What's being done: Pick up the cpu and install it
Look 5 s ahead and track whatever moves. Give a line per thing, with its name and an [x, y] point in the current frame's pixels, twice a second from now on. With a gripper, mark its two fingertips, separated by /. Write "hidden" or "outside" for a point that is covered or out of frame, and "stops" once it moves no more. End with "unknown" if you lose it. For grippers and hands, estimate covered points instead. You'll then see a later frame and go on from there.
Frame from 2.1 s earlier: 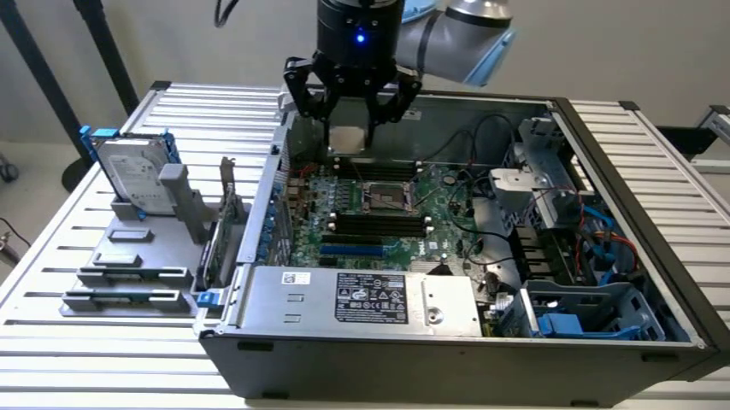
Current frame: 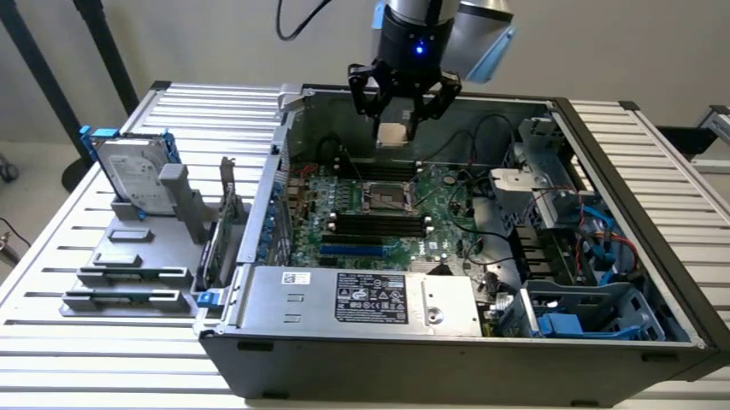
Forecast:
gripper: [407, 137]/[376, 135] [408, 137]/[377, 136] [409, 139]/[379, 138] [411, 143]/[382, 141] [411, 144]/[382, 142] [411, 144]/[381, 142] [411, 144]/[381, 142] [411, 145]/[381, 141] [411, 146]/[381, 141] stops

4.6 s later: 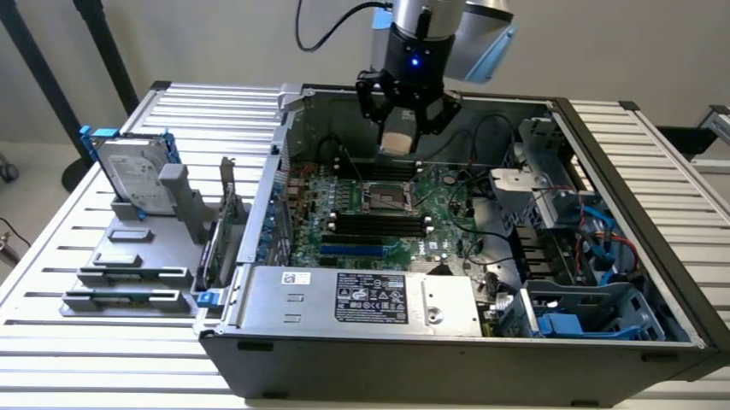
silver CPU chip: [396, 143] [396, 146] [396, 149] [396, 152] [396, 153] [395, 155] [395, 156] [395, 158] stops
gripper: [411, 149]/[382, 142] [411, 152]/[383, 144] [411, 156]/[384, 146] [411, 158]/[385, 147] [411, 161]/[386, 148] [410, 162]/[387, 148] [409, 163]/[387, 148] [409, 166]/[388, 149] [408, 168]/[390, 151] stops

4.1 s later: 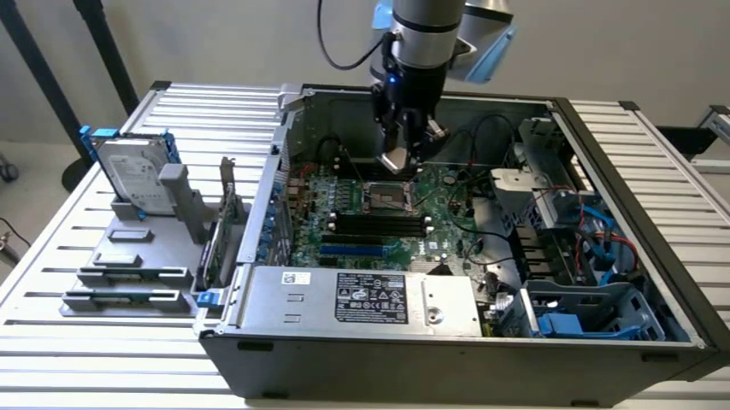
silver CPU chip: [395, 161] [395, 162] [396, 164] [396, 166] [397, 168] [399, 169] [399, 173] [397, 176] [394, 180] [391, 182] [389, 184]
gripper: [408, 169]/[390, 151] [408, 171]/[392, 153] [407, 174]/[394, 155] [407, 177]/[395, 157] [406, 179]/[397, 159] [406, 182]/[399, 162] [405, 185]/[399, 164] [401, 189]/[397, 168] [397, 192]/[393, 171] [394, 194]/[391, 173] [390, 195]/[387, 175]

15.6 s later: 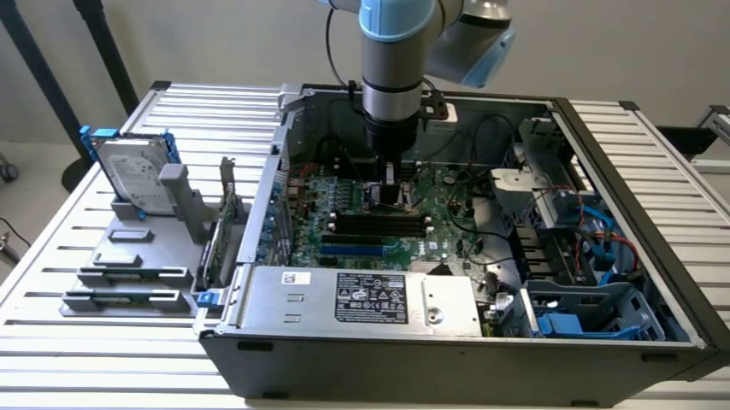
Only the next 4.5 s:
gripper: [387, 207]/[386, 187] [387, 207]/[386, 187] [387, 208]/[386, 185] [387, 207]/[386, 184] [387, 204]/[385, 183] [383, 197]/[383, 184] [376, 191]/[375, 188] [366, 189]/[366, 189] [361, 188]/[361, 188] [361, 187]/[361, 187]

